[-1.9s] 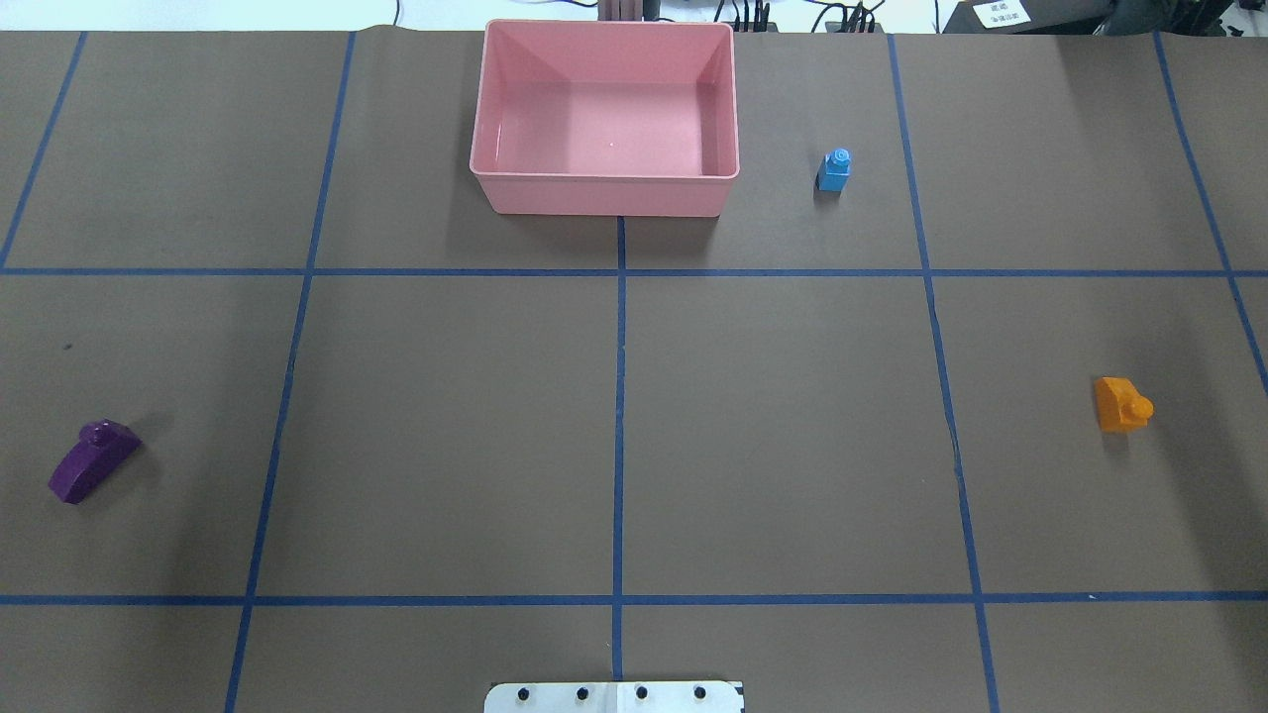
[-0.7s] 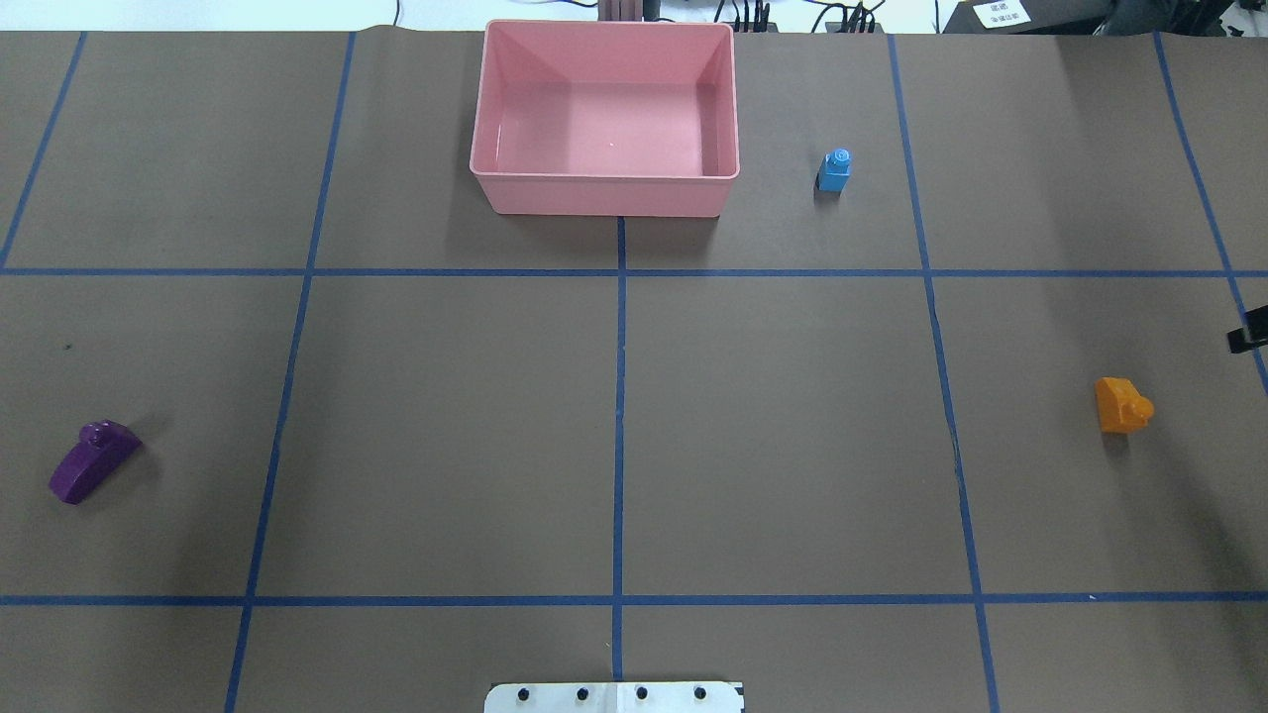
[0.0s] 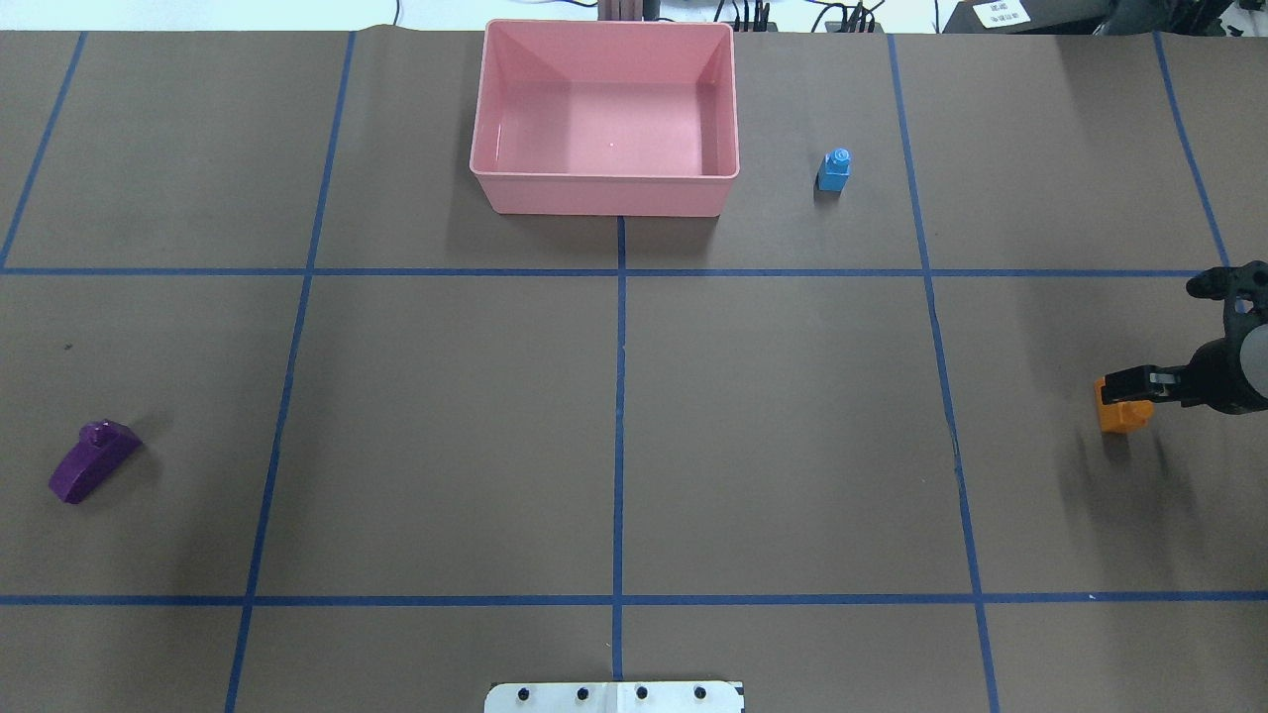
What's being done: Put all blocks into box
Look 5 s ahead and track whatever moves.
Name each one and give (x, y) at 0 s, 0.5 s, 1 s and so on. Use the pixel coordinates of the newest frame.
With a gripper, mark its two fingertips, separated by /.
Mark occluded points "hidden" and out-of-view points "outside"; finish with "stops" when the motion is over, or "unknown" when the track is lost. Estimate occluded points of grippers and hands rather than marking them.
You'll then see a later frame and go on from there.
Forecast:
orange block: (1123, 406) (1123, 406) (1064, 326) (941, 156) (822, 47) (727, 41) (658, 138) (656, 143) (656, 143) hidden (656, 143)
robot's left gripper: outside outside outside outside outside outside outside outside/(31, 316) (24, 364)/(68, 409) (47, 411)/(89, 458) (73, 435)/(110, 474)
robot's right gripper: (1098, 398)/(1172, 400) (1102, 414)/(1138, 414) (1071, 339)/(1096, 341) (933, 152)/(959, 157) (798, 41)/(825, 48) (687, 50)/(713, 54) (634, 94)/(685, 103) (620, 92)/(690, 105) stops

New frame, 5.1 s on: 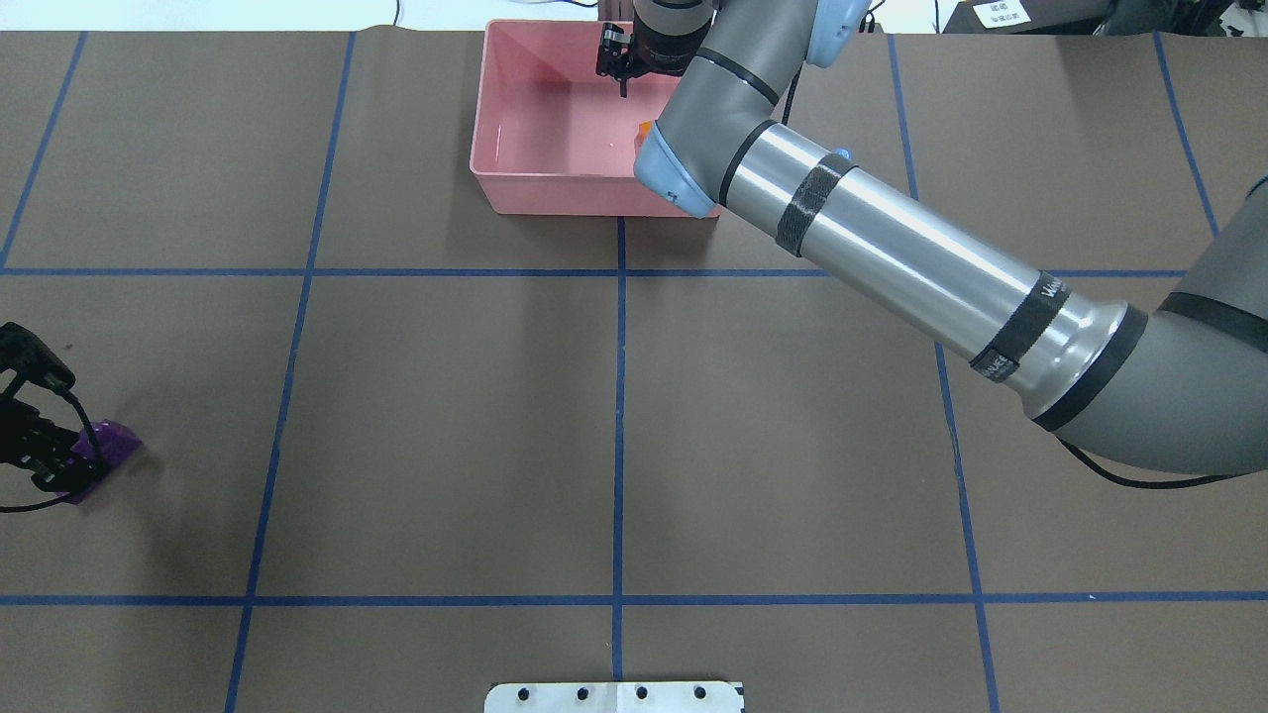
purple block: (97, 459) (111, 444) (175, 369) (331, 185) (469, 74) (558, 136) (571, 123) stops
small blue block: (834, 170) hidden (834, 170) (834, 170) (834, 170) (834, 170) (834, 170) (832, 163) (814, 115) (760, 40) (665, 104)
robot's left gripper: (77, 438)/(110, 473) (97, 441)/(116, 456) (181, 342)/(204, 345) (323, 155)/(351, 149) (475, 32)/(502, 23) (513, 55)/(564, 44) (517, 58)/(591, 44) (525, 66)/(599, 52) (525, 62)/(600, 49) (426, 53)/(504, 55) (290, 113)/(363, 124)
robot's right gripper: (628, 89)/(700, 101) (665, 74)/(738, 82) (753, 62)/(825, 64) (829, 79)/(900, 78) (850, 103)/(920, 101) (838, 134)/(906, 131) (812, 164)/(878, 161) (812, 169)/(858, 168) (807, 134)/(831, 135) (737, 31)/(763, 39) (656, 33)/(705, 51)

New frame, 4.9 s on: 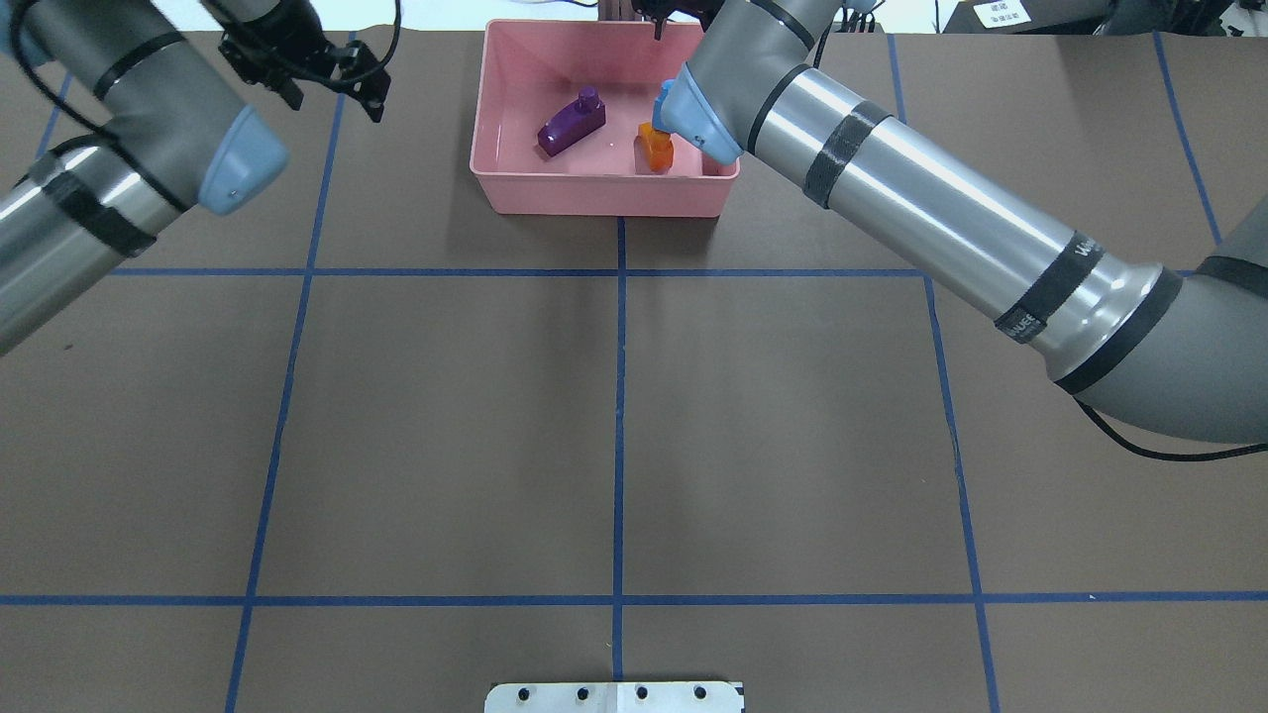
robot's left gripper: (305, 102)/(378, 113) (179, 208)/(253, 221) (20, 356)/(100, 367) outside outside outside outside outside outside outside outside
robot's right gripper: (665, 33)/(703, 48) (640, 27)/(713, 53) (659, 32)/(737, 52) (684, 42)/(762, 61) (696, 50)/(775, 69) (706, 49)/(785, 69) stops

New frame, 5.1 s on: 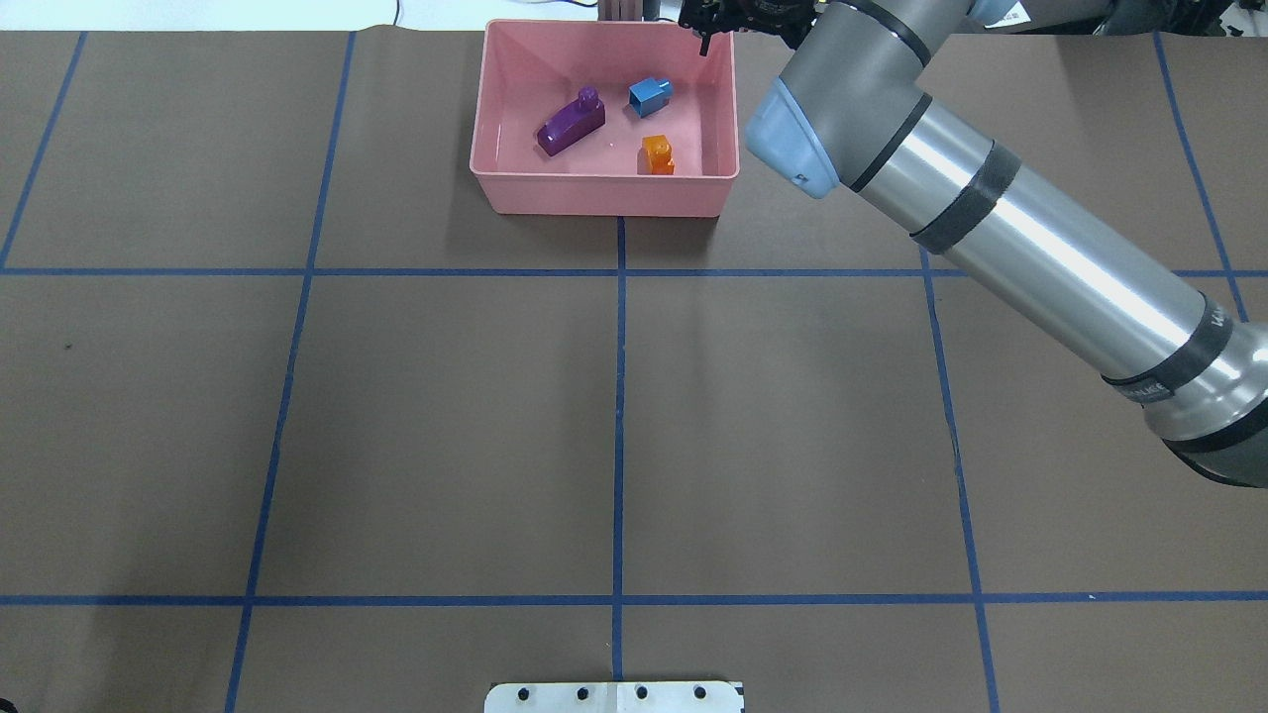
long blue studded block: hidden hidden hidden hidden hidden (461, 254) (522, 201) (584, 148) (592, 141) stops
robot's left gripper: outside outside outside (130, 663)/(155, 661) (338, 437)/(361, 430) (487, 227)/(512, 215) (555, 101)/(579, 90) (535, 86)/(596, 68) (423, 75)/(493, 65) (350, 88)/(416, 87) (338, 89)/(404, 89)
robot's right gripper: (707, 49)/(788, 68) (708, 44)/(789, 64) (730, 32)/(812, 47) (809, 29)/(891, 35) (885, 55)/(966, 55) (956, 112)/(1037, 109) (1061, 212)/(1144, 205) (1194, 331)/outside outside outside outside

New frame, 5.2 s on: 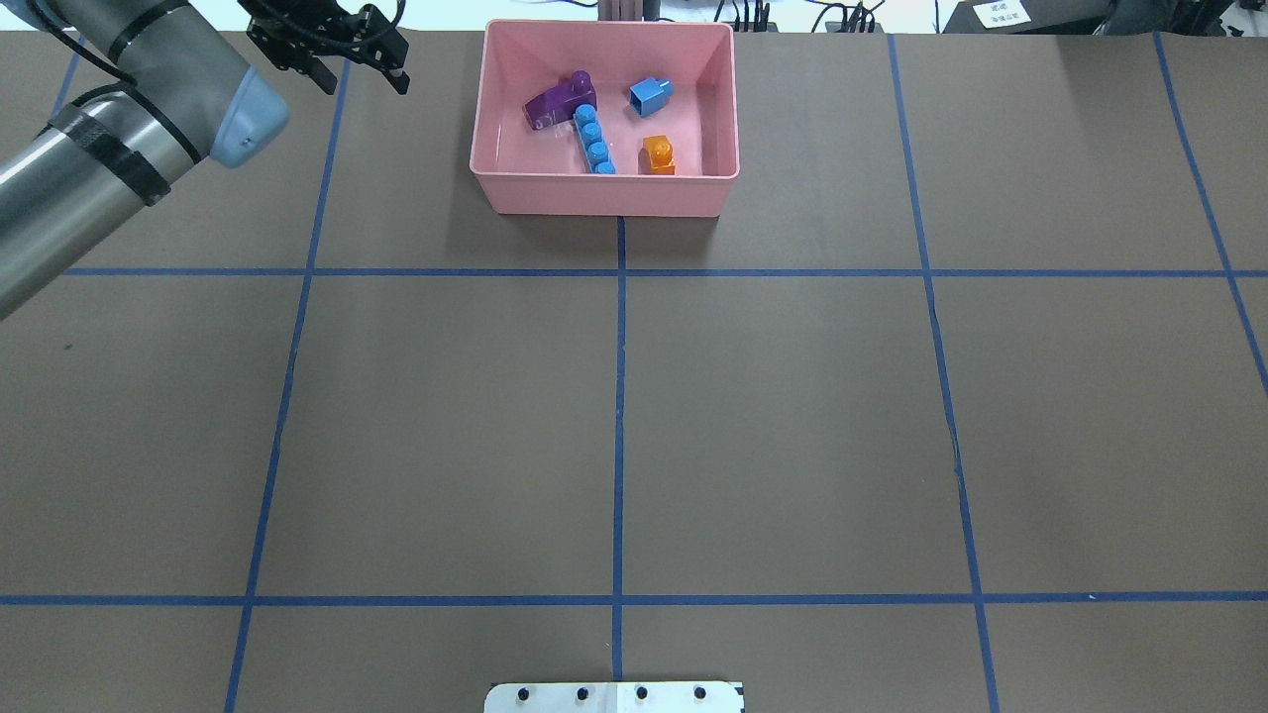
orange block: (658, 155) (658, 155) (658, 155) (658, 155) (658, 155) (658, 155) (658, 155) (658, 155) (658, 155) hidden (680, 172)
green block: hidden hidden hidden hidden hidden (1241, 326) (1056, 146) (843, 58) (697, 34) (633, 77) (616, 98)
robot's left gripper: (338, 89)/(404, 89) (340, 88)/(405, 88) (339, 83)/(405, 83) (337, 82)/(403, 82) (333, 84)/(398, 84) (315, 99)/(381, 99) (311, 108)/(376, 109) (312, 112)/(377, 112) (312, 114)/(378, 114) (312, 116)/(377, 116) (302, 114)/(368, 115)
robot's right gripper: outside outside outside outside outside (1215, 310)/(1241, 304) (1036, 134)/(1063, 130) (808, 44)/(836, 46) (667, 37)/(695, 39) (624, 78)/(659, 78) (615, 68)/(687, 70)

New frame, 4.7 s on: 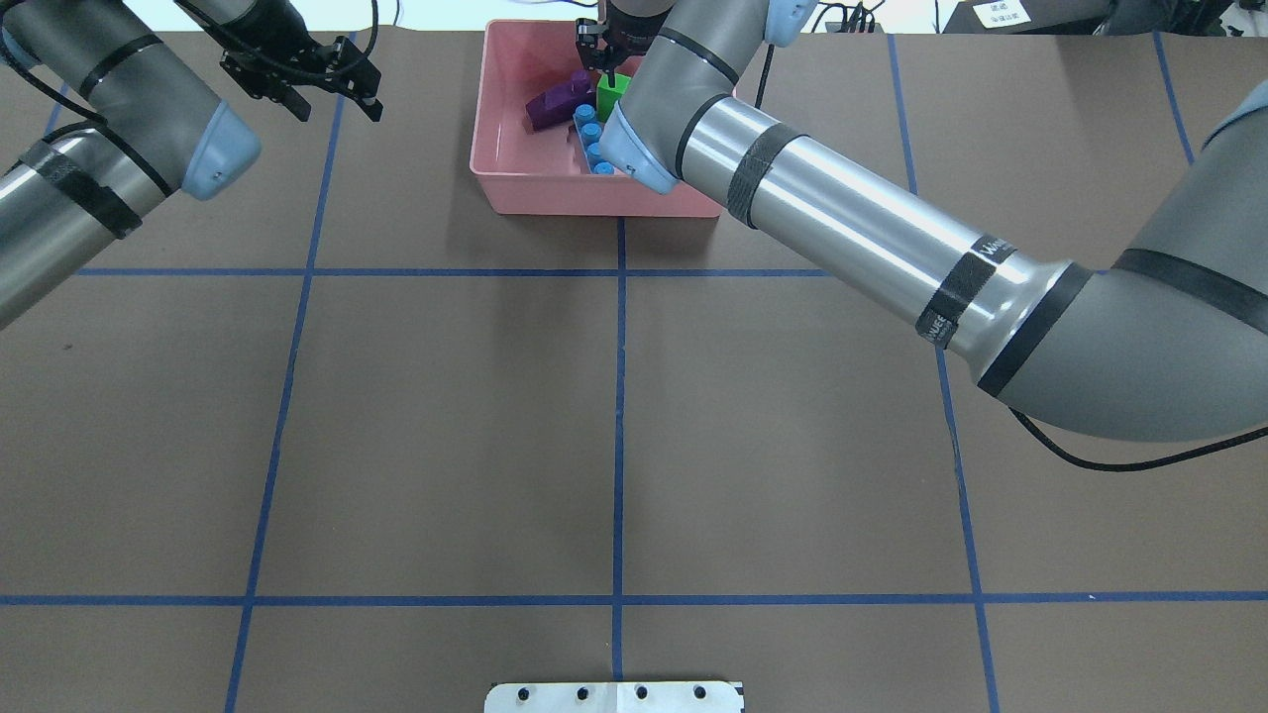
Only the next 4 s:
robot's left gripper: (312, 116)/(377, 116) (280, 111)/(345, 112) (105, 106)/(170, 122) outside outside outside stops
robot's right gripper: (616, 80)/(667, 79) (633, 53)/(707, 56) (744, 49)/(822, 46) (931, 108)/(1007, 99) (1149, 182)/(1226, 172) outside outside outside outside

